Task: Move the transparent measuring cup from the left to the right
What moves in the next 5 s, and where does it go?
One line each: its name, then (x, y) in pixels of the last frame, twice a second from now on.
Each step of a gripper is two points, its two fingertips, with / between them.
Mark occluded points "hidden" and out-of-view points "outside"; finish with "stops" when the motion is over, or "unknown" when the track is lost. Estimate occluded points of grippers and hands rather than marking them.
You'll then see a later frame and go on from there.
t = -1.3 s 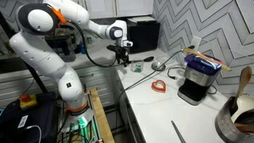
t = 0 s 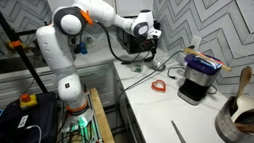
transparent measuring cup: (156, 65) (156, 65) (156, 65) (156, 65) (156, 65) (157, 64) (157, 61) (157, 57) (152, 61) (145, 69) (148, 87)
gripper: (154, 57)/(149, 52) (158, 61)/(155, 56) (160, 64)/(156, 60) (159, 64)/(155, 60) (160, 63)/(155, 60) (159, 64)/(156, 62) (159, 63)/(158, 63) (158, 55)/(158, 55) (153, 59)/(153, 59) (145, 68)/(145, 68) (148, 75)/(148, 75)

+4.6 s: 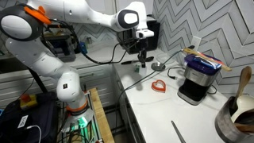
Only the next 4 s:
transparent measuring cup: (143, 71) (149, 92) (154, 108) (157, 118) (159, 124) hidden hidden hidden hidden
gripper: (144, 68)/(144, 68) (150, 81)/(150, 80) (155, 108)/(155, 107) (157, 108)/(157, 108) (157, 127)/(157, 126) (157, 137)/(156, 136) (165, 141)/(165, 140) outside outside

